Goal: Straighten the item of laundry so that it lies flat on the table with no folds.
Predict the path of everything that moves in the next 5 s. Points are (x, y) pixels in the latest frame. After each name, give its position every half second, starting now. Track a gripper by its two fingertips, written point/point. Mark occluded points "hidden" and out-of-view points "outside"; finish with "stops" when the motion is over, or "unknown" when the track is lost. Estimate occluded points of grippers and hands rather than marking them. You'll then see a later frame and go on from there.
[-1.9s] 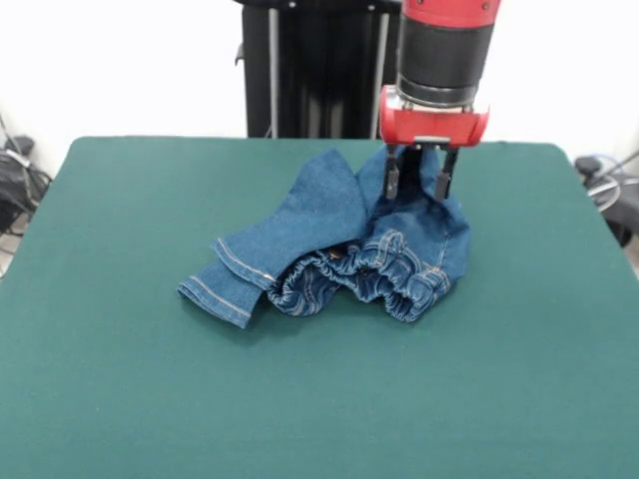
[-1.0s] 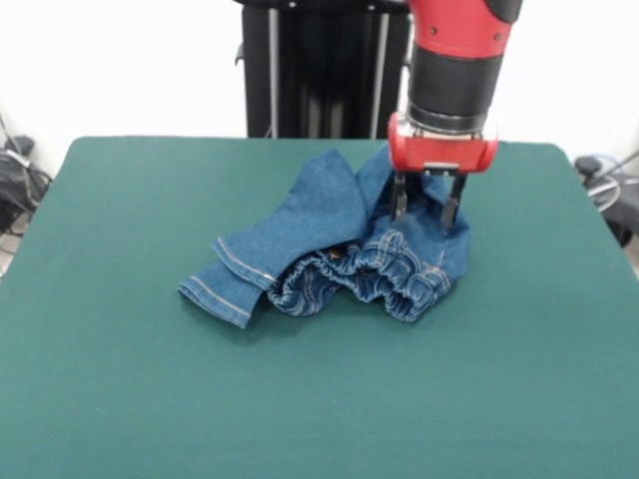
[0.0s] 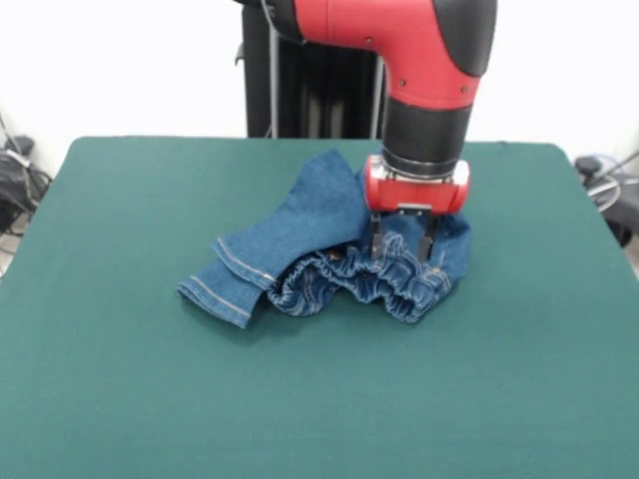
blue jeans: (341, 241) (341, 242) (335, 242) (335, 242) (335, 242) (335, 242) (336, 242) (336, 242) (338, 243) (341, 246) (361, 266)
gripper: (416, 267)/(380, 265) (411, 276)/(375, 274) (391, 302)/(356, 300) (391, 303)/(355, 301) (390, 304)/(355, 301) (390, 304)/(355, 301) (384, 304)/(360, 302) (373, 303)/(369, 303) (374, 302)/(371, 301) (383, 298)/(379, 298) (392, 304)/(388, 304)

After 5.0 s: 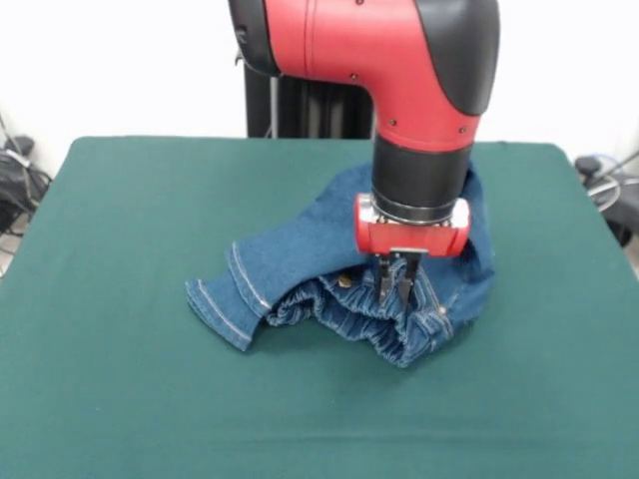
blue jeans: (363, 268) (388, 296) (398, 300) (367, 303) (273, 306) (203, 297) (180, 297) (181, 297) (187, 283) (161, 246) (111, 186)
gripper: (394, 306)/(390, 306) (404, 321)/(400, 321) (422, 321)/(418, 321) (356, 325)/(352, 324) (192, 286)/(188, 286) (82, 237)/(78, 236) (58, 236)/(55, 235) (67, 243)/(63, 242) (83, 209)/(79, 209) (75, 162)/(71, 161) (19, 68)/(14, 68)

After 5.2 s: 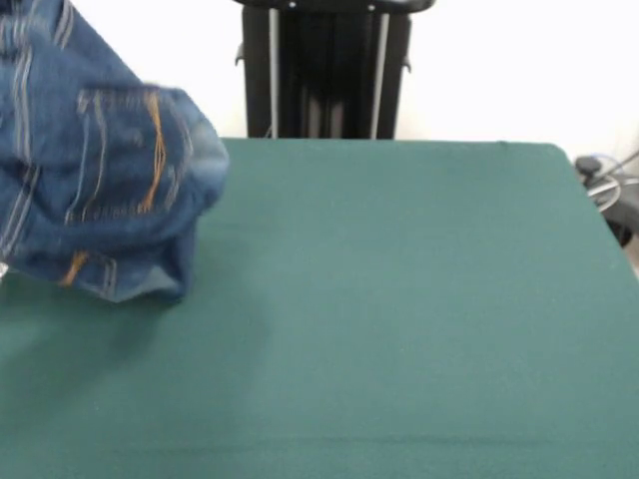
blue jeans: (90, 160) (91, 113) (100, 106) (96, 107) (81, 103) (50, 92) (72, 100) (66, 110) (67, 133) (60, 158) (54, 172)
gripper: (0, 6)/outside outside outside outside outside outside outside outside outside outside outside

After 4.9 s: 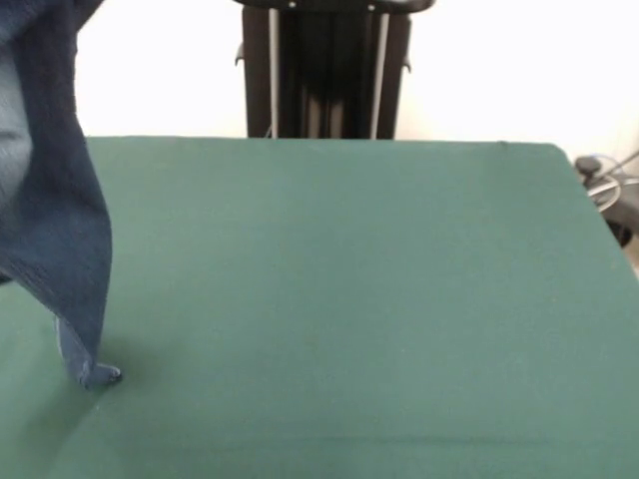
blue jeans: (51, 170) (66, 180) (112, 164) (173, 164) (253, 171) (290, 188) (306, 195) (326, 205) (362, 226) (384, 244) (394, 261)
gripper: outside outside outside outside outside outside outside outside (455, 9)/(451, 9) (530, 75)/(527, 76) (568, 118)/(565, 119)

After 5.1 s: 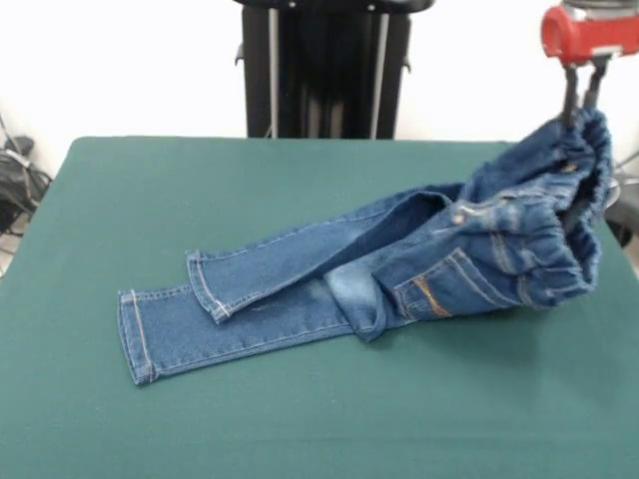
blue jeans: (396, 264) (423, 267) (414, 282) stops
gripper: (583, 126)/(580, 127) (630, 139)/(628, 139) outside/(619, 145) outside/(622, 143) (587, 151)/(542, 149) (422, 170)/(379, 164) (389, 193)/(348, 188) (385, 213)/(346, 210) (386, 220)/(348, 218) (364, 227)/(326, 226) (340, 238)/(304, 238)

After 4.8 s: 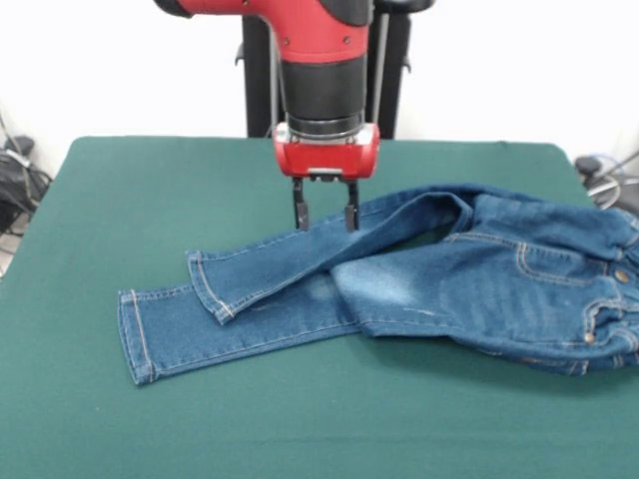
gripper: (346, 235)/(309, 235) (341, 246)/(306, 246) (343, 254)/(308, 255) (329, 243)/(292, 244) (314, 237)/(276, 237) (291, 250)/(252, 250) (241, 256)/(203, 255) (243, 272)/(207, 271) (263, 291)/(227, 291) (264, 300)/(228, 301) (247, 304)/(233, 304)

